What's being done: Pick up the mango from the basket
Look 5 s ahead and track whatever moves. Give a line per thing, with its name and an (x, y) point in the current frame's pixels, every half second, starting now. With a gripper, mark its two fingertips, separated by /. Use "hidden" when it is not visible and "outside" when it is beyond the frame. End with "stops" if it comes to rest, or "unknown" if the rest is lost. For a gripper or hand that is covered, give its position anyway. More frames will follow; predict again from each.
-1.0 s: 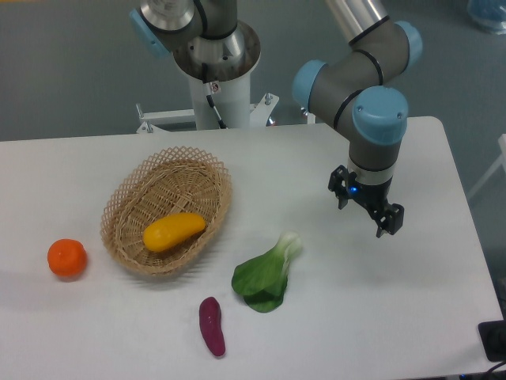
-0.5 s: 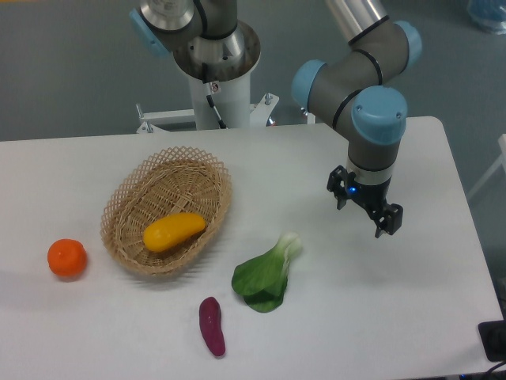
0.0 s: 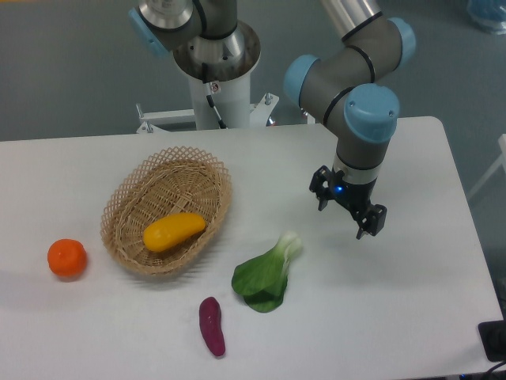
yellow mango: (174, 231) (174, 231) (174, 231) (174, 231) (174, 231) (174, 231) (174, 231) (174, 231) (177, 232) (192, 233) (207, 235)
gripper: (358, 234)/(323, 207) (349, 240)/(313, 214) (311, 254)/(274, 228) (238, 264)/(204, 235) (195, 261)/(166, 230) (173, 248)/(147, 216) (174, 246)/(148, 216) (177, 253)/(152, 224) (169, 245)/(158, 233) (171, 240)/(160, 228) (204, 252)/(190, 239)

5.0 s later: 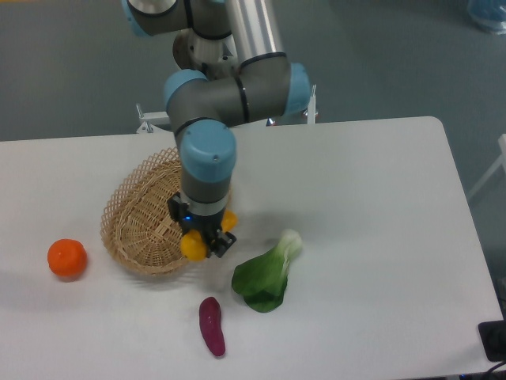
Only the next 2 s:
yellow mango: (207, 235) (255, 235) (317, 236) (356, 231) (372, 229)
gripper: (204, 252)/(190, 239) (255, 251)/(239, 240) (318, 251)/(301, 242) (358, 245)/(342, 236) (376, 244)/(360, 235)

